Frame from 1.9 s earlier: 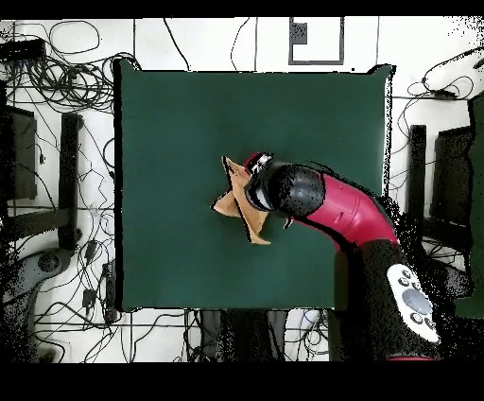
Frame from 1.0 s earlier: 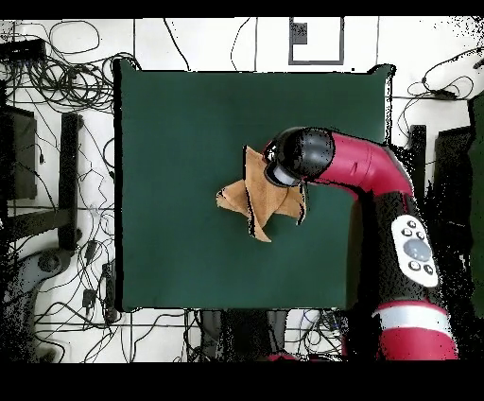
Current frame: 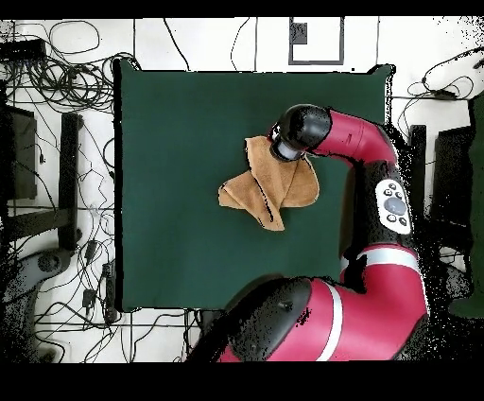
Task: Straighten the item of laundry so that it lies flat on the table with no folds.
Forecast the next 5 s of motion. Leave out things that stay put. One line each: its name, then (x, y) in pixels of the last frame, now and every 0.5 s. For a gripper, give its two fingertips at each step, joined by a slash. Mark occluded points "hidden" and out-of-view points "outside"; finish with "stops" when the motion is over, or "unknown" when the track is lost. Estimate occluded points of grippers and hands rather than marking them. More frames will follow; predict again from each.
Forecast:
gripper: (286, 145)/(286, 145) (278, 139)/(290, 147) (278, 136)/(290, 144) (282, 129)/(295, 138) (289, 117)/(303, 127) (295, 104)/(309, 114) (294, 106)/(308, 116) (293, 108)/(307, 118) (291, 112)/(305, 122) (281, 125)/(294, 135) (279, 143)/(291, 153)

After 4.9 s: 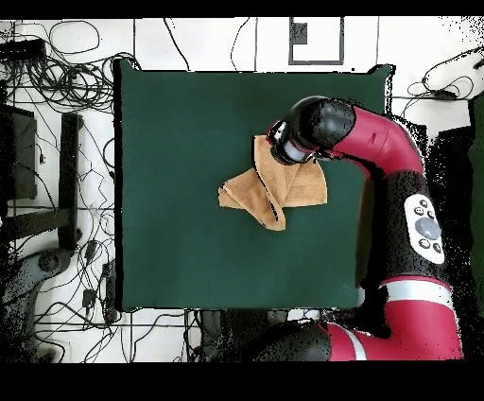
gripper: (279, 144)/(292, 153) (288, 148)/(300, 158) (290, 144)/(301, 155) (281, 143)/(293, 154) (268, 146)/(279, 157) (256, 160)/(267, 170) (255, 166)/(266, 175) (257, 169)/(269, 177) (262, 171)/(275, 178) (284, 168)/(286, 168) (292, 164)/(292, 164)

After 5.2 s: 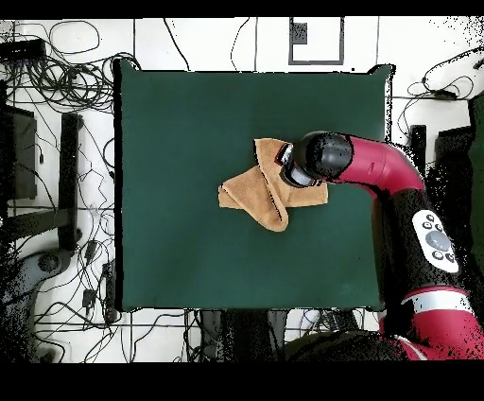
gripper: (290, 162)/(296, 165) (285, 159)/(298, 167) (288, 165)/(300, 174) (291, 177)/(302, 186) (276, 181)/(288, 189) (266, 179)/(277, 187) (259, 185)/(271, 192) (257, 186)/(269, 193) (256, 187)/(269, 193) (257, 189)/(270, 193) (275, 187)/(288, 192)

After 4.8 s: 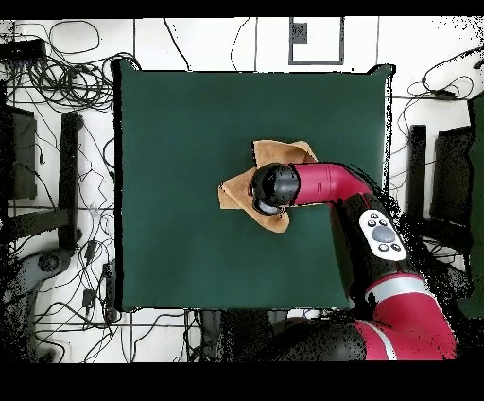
orange towel: (276, 184) (278, 184) (280, 185) (282, 187) (283, 187) (283, 187) (283, 186) (282, 184) (279, 176) (270, 166) (266, 158)
gripper: (260, 189)/(273, 193) (283, 185)/(297, 190) (293, 180)/(307, 185) (298, 185)/(311, 191) (305, 189)/(305, 189) (305, 187)/(305, 187) (304, 185)/(304, 185) (295, 172)/(308, 178) (287, 162)/(300, 168) (271, 148)/(284, 154) (263, 134)/(275, 141)

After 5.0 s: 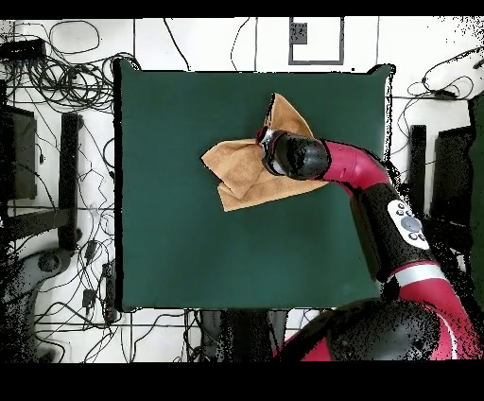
gripper: (264, 134)/(275, 141) (262, 129)/(273, 137) (268, 124)/(280, 131) (276, 113)/(289, 121) (276, 113)/(289, 121) (270, 125)/(283, 131) (278, 133)/(290, 138) (295, 144)/(295, 144) (300, 149)/(300, 149) (310, 156)/(310, 156) (314, 162)/(314, 162)

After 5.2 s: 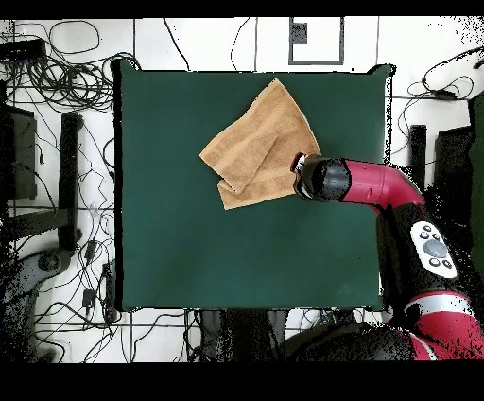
gripper: (310, 165)/(310, 165) (304, 167)/(304, 167) (304, 167)/(304, 167) (304, 169)/(304, 169) (311, 183)/(311, 183) (310, 193)/(310, 193) (311, 193)/(311, 193) (314, 183)/(314, 183) (309, 176)/(309, 176) (301, 169)/(301, 169) (291, 167)/(291, 167)

